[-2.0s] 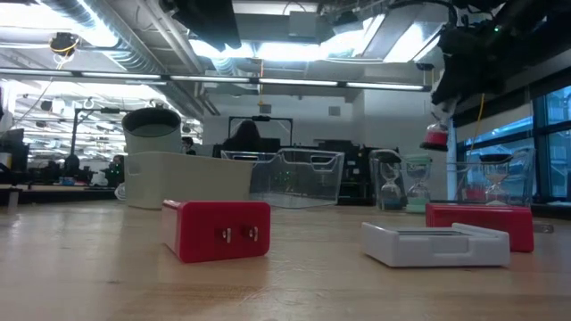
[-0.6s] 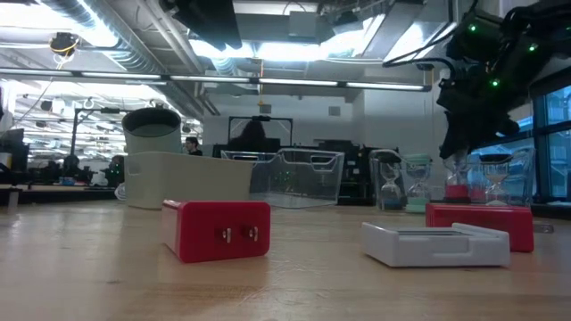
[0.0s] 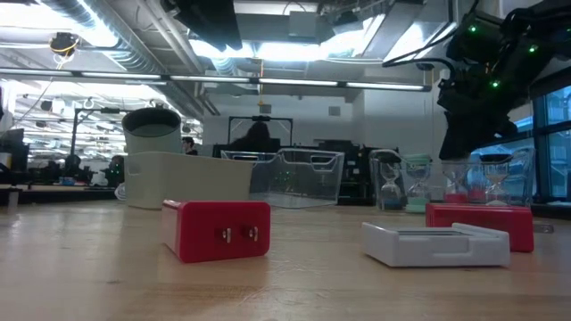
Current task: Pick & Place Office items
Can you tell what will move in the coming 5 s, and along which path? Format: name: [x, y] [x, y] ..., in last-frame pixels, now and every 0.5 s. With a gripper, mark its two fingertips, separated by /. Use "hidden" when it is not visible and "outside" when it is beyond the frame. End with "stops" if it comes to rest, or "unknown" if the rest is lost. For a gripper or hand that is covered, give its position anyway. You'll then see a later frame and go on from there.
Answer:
red wall charger: hidden hidden hidden hidden hidden hidden hidden hidden hidden [551, 80] [460, 101]
robot's left gripper: [226, 52]/[240, 51] [226, 52]/[240, 51] [225, 53]/[240, 51] [225, 54]/[240, 51] [225, 54]/[241, 50] [222, 56]/[240, 50] [220, 49]/[237, 41] [220, 48]/[236, 40] [220, 48]/[236, 41] [220, 48]/[236, 41] [222, 43]/[241, 37]
robot's right gripper: [441, 158]/[453, 160] [431, 141]/[447, 146] [438, 81]/[447, 99] [484, 66]/[481, 100] outside/[561, 93] outside outside outside outside outside [387, 80]/[388, 91]

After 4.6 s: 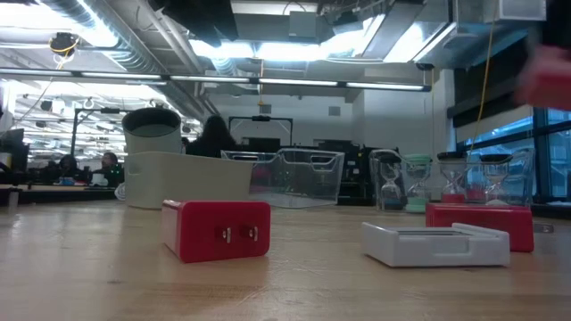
red wall charger: [551, 80] [437, 106] [323, 131] [299, 156] [302, 160] [304, 153] [305, 143] [303, 159] [301, 175] [295, 198] [293, 199]
clear plastic bin: [283, 178] [283, 178] [283, 178] [283, 178] [288, 178] [292, 179] stops
robot's left gripper: [220, 48]/[236, 41] [223, 42]/[241, 37] [223, 36]/[242, 32] [225, 34]/[243, 32] [225, 38]/[244, 37] stops
robot's right gripper: outside/[553, 94] [361, 81]/[364, 90] [295, 111]/[303, 117] [293, 148]/[303, 155] [293, 152]/[304, 159] [297, 131]/[306, 140] [299, 132]/[310, 137] [292, 141]/[304, 146] [291, 174]/[304, 176] [289, 174]/[305, 177] [334, 124]/[344, 130]

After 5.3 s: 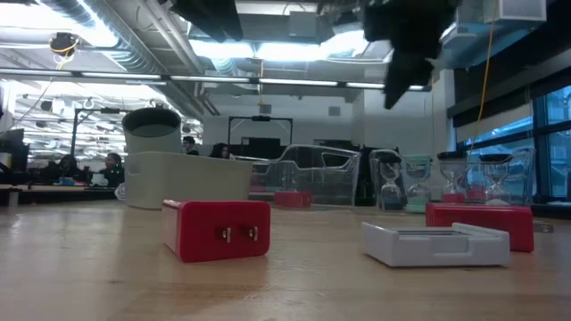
red wall charger: [481, 227] [481, 227] [481, 227] [481, 227] [481, 223] [478, 202] [414, 184] [350, 165] [308, 153] [286, 154] [289, 178]
robot's left gripper: [225, 42]/[241, 40] [225, 43]/[242, 40] [223, 46]/[240, 42] [224, 46]/[240, 43] [224, 46]/[239, 43] [224, 44]/[240, 40] [225, 32]/[239, 26] [226, 29]/[241, 23] stops
robot's right gripper: [384, 95]/[386, 109] [452, 103]/[429, 131] [473, 181]/[423, 180] [461, 195]/[435, 201] [478, 236]/[449, 232] [460, 190]/[443, 196] [339, 112]/[344, 121] [313, 142]/[323, 149] [299, 139]/[309, 147] [272, 153]/[283, 159] [280, 181]/[292, 184]

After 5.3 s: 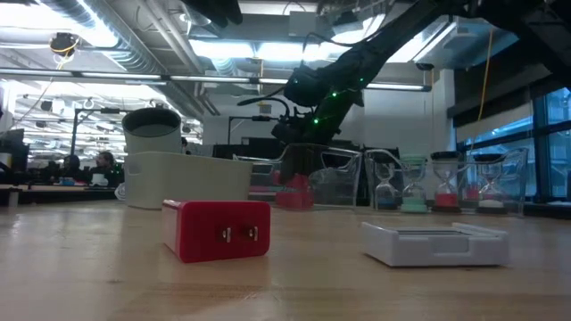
red wall charger: [216, 230] [216, 230] [216, 230] [216, 230] [216, 230] [216, 230] [216, 230] [189, 229] [173, 228] [202, 197] [240, 158]
robot's left gripper: [227, 27]/[241, 24] [227, 27]/[241, 24] [223, 38]/[234, 29] [256, 30]/outside [253, 72]/[203, 47] [261, 145]/[187, 128] [271, 181]/[179, 183] [240, 218]/[151, 230] [217, 237]/[127, 255] [266, 153]/[219, 155] [321, 58]/[328, 49]
robot's right gripper: [282, 182]/[295, 186] [277, 170]/[290, 177] [311, 113]/[319, 125] [371, 70]/[377, 79] [407, 56]/[411, 64] [426, 58]/[430, 62] [429, 60]/[434, 62] [429, 59]/[435, 62] [428, 59]/[434, 62] [436, 61]/[438, 63] [445, 47]/[447, 49]

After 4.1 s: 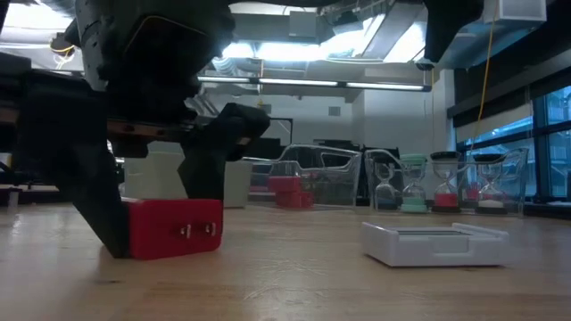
red wall charger: [170, 228] [209, 189] [248, 151] [275, 133] [268, 162] [274, 158] [279, 165] [280, 176] [282, 181] [283, 185] [285, 189]
robot's left gripper: [214, 239]/[130, 254] [292, 110]/[259, 107] [317, 71]/[326, 65] [278, 137]/[293, 135] [271, 169]/[285, 168] [287, 147]/[300, 148] [282, 172]/[295, 174] [286, 173]/[298, 177] [287, 175]/[300, 178] [286, 173]/[301, 176] [317, 110]/[328, 103]
robot's right gripper: [428, 59]/[434, 62] [441, 62]/[442, 63] [447, 41]/[451, 45] [447, 33]/[452, 37] stops

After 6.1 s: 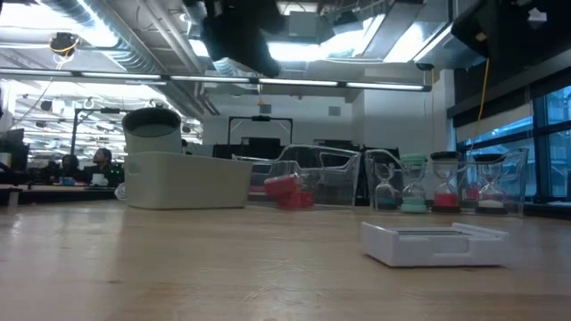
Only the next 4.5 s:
white battery charger: hidden hidden hidden hidden hidden hidden [504, 14] [372, 68] [327, 130] [316, 164]
robot's left gripper: [277, 73]/[280, 31] [176, 122]/[180, 101] [173, 123]/[180, 107] [180, 123]/[188, 107] [185, 122]/[193, 108] [184, 121]/[190, 107] [196, 118]/[206, 109] [199, 112]/[208, 114] [191, 113]/[197, 118] [188, 111]/[194, 118]
robot's right gripper: outside/[503, 72] outside/[500, 105] outside outside outside outside outside/[476, 20] [355, 59]/[351, 62] [316, 124]/[326, 125] [304, 156]/[315, 161]

